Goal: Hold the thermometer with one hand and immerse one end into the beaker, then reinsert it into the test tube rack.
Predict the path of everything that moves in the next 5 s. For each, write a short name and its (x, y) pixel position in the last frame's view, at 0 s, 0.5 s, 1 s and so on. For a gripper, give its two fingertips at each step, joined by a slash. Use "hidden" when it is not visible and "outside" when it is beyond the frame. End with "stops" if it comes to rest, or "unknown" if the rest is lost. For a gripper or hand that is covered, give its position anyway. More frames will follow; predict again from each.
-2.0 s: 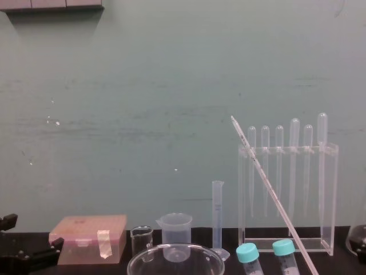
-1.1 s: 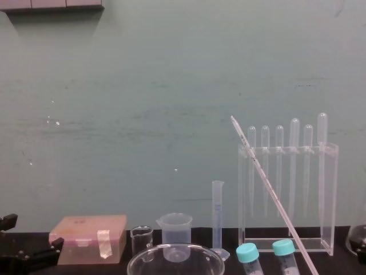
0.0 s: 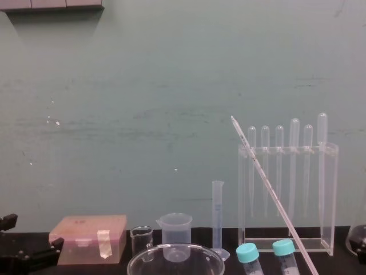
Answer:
glass thermometer with red bulb: (285, 218) (285, 218) (285, 218) (285, 218) (285, 218) (285, 218) (285, 218) (285, 218) (285, 218) (287, 216) (292, 210)
right gripper: (353, 243)/(365, 221) (353, 243)/(365, 221) (353, 243)/(365, 221) (353, 243)/(365, 221) outside (337, 177)/(358, 164) (287, 181)/(316, 168) (237, 186)/(275, 172) (238, 185)/(271, 173) (241, 181)/(267, 172) (251, 169)/(270, 162)

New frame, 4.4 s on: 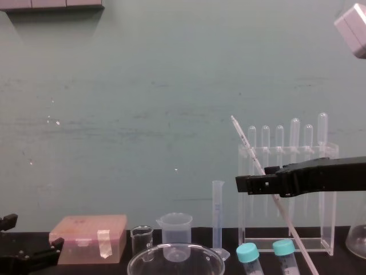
glass thermometer with red bulb: (285, 218) (291, 211) (297, 205) (305, 196) (321, 175) (336, 155) (296, 102) (242, 41) (196, 70) (157, 157) (160, 186)
right gripper: (238, 184)/(267, 174) (249, 171)/(269, 164) (259, 159)/(271, 154) (272, 144)/(277, 142) (295, 118)/(300, 117) (318, 93)/(323, 92) outside outside outside (136, 100)/(141, 100) (139, 132)/(144, 130)

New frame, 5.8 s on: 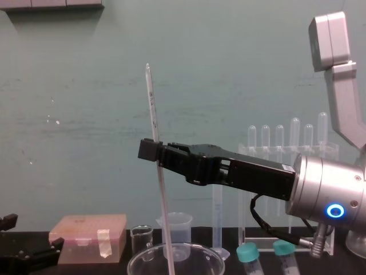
glass thermometer with red bulb: (164, 201) (164, 201) (165, 201) (166, 200) (166, 199) (166, 199) (167, 199) (167, 199) (166, 200) (166, 198) (166, 193)
right gripper: (141, 150)/(146, 147) (142, 150)/(147, 147) (142, 150)/(148, 147) (143, 150)/(148, 147) (142, 149)/(148, 146) (142, 149)/(147, 146) (143, 149)/(148, 146) (143, 150)/(148, 147) (142, 150)/(147, 147) (142, 148)/(147, 145) (142, 142)/(147, 139)

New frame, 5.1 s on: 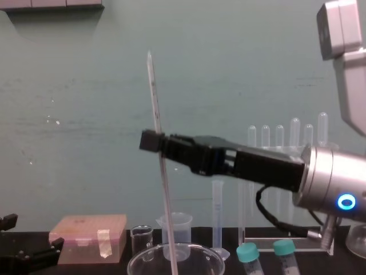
glass thermometer with red bulb: (166, 192) (188, 37) (309, 16) (338, 112) (337, 149) (322, 168) (317, 195) (319, 211) (319, 211) (308, 213) (298, 215)
right gripper: (142, 140)/(148, 138) outside outside (324, 59)/(328, 58) (316, 87)/(320, 85) (303, 110)/(308, 108) (296, 139)/(301, 136) (296, 159)/(300, 156) (296, 159)/(301, 156) (314, 161)/(324, 155) (332, 163)/(347, 154)

